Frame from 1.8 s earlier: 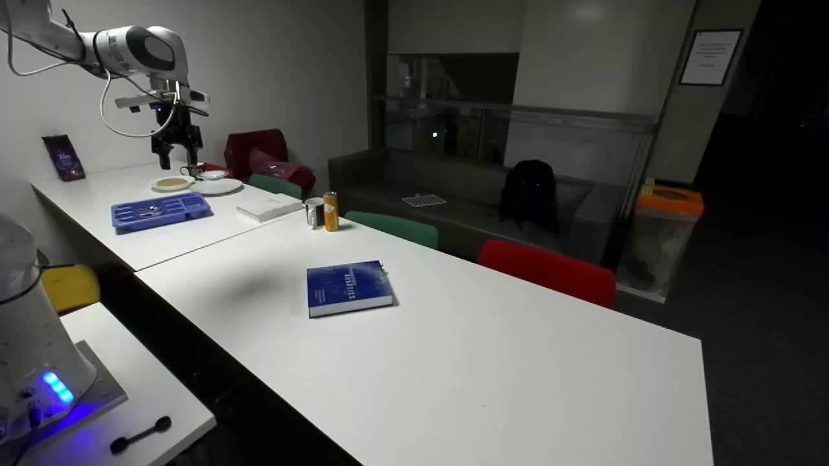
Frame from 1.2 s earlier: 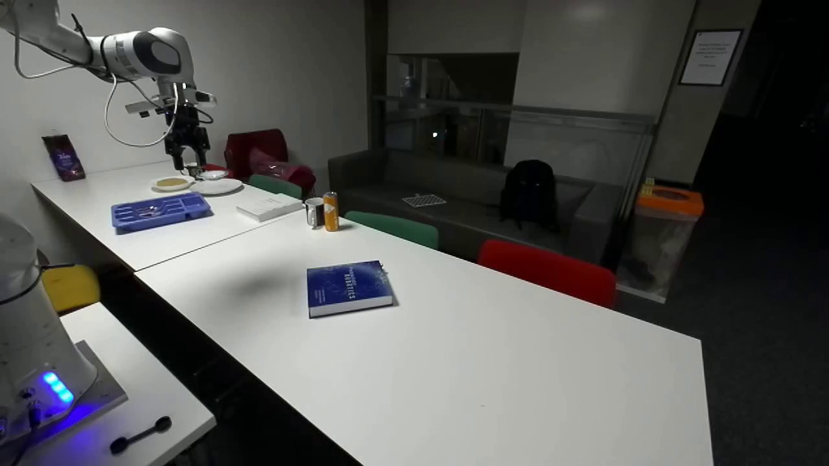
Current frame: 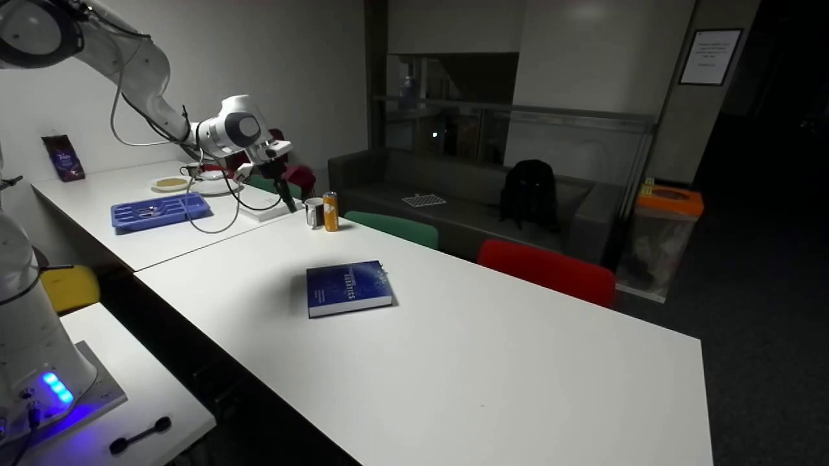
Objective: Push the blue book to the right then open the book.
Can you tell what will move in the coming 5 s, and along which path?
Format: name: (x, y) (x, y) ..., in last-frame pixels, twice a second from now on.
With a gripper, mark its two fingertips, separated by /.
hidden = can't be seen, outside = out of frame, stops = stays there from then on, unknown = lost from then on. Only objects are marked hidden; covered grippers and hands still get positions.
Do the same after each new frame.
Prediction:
gripper: (295, 212)/(293, 205) (298, 227)/(298, 220) (294, 231)/(294, 223) (299, 239)/(298, 231) (305, 250)/(303, 242) (306, 253)/(304, 245) (309, 253)/(308, 242) (313, 261)/(313, 247) (311, 270)/(311, 257) stops

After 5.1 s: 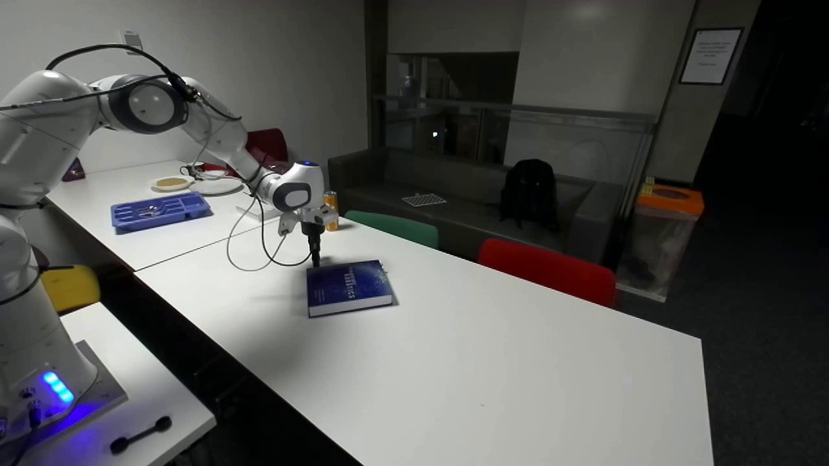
gripper: (317, 269)/(316, 256) (319, 269)/(318, 256) (318, 269)/(318, 255) (314, 271)/(314, 257) (310, 273)/(310, 259) (307, 276)/(307, 262) (305, 279)/(304, 265) (303, 281)/(302, 266) stops

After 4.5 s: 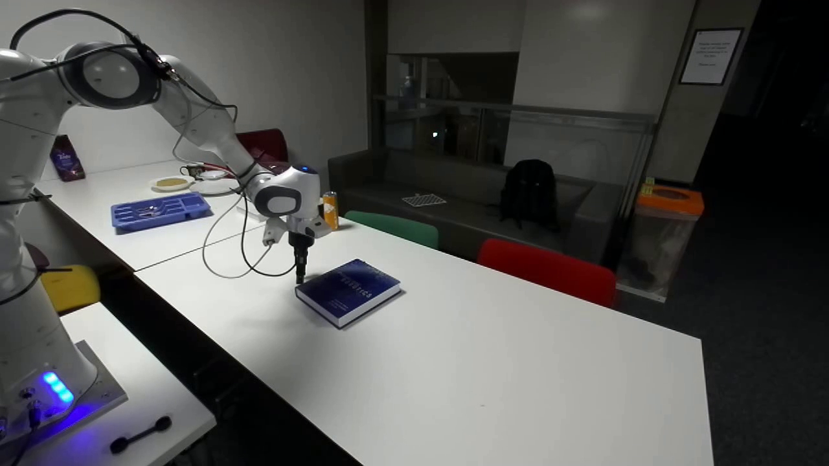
gripper: (300, 284)/(300, 269) (301, 284)/(301, 269) (301, 284)/(300, 269) (296, 282)/(295, 267) (295, 284)/(294, 269) (295, 286)/(295, 270) (296, 288)/(296, 272) (296, 288)/(296, 272) (302, 276)/(301, 261) (318, 266)/(312, 255) (337, 273)/(323, 266)

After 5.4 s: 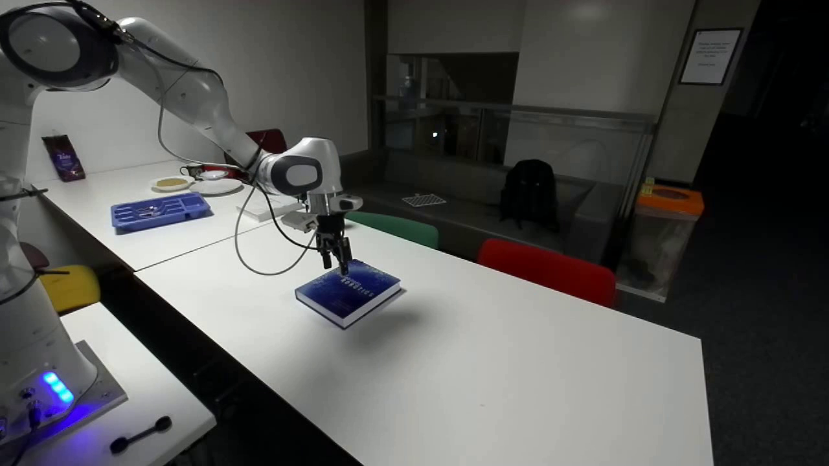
gripper: (345, 276)/(329, 269) (346, 280)/(331, 268) (345, 286)/(327, 272) (345, 287)/(325, 274) (345, 287)/(325, 274) (345, 287)/(325, 274) (345, 287)/(325, 274) (345, 287)/(325, 274) (345, 289)/(325, 276) (358, 293)/(340, 278) (365, 295)/(347, 278)

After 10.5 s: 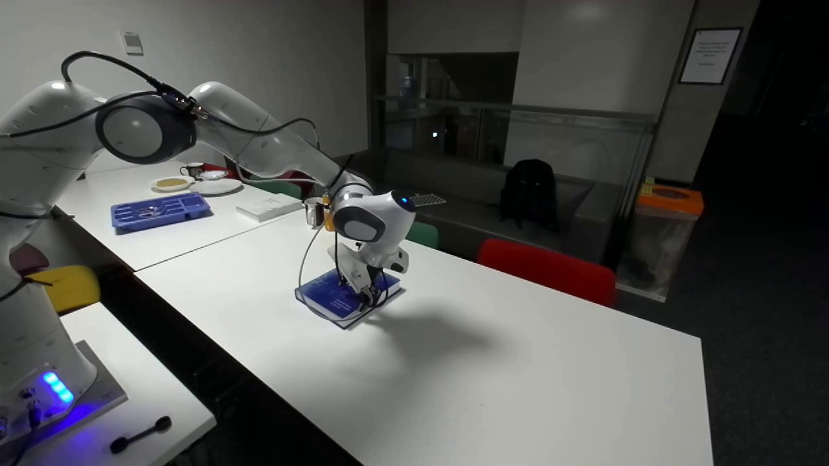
gripper: (359, 312)/(342, 289) (359, 311)/(342, 288) (358, 311)/(342, 288) (354, 310)/(338, 287) (356, 306)/(339, 283) (362, 295)/(344, 274) (367, 283)/(349, 263) (365, 270)/(348, 250) (359, 262)/(343, 241) (348, 262)/(333, 239) (341, 261)/(326, 239)

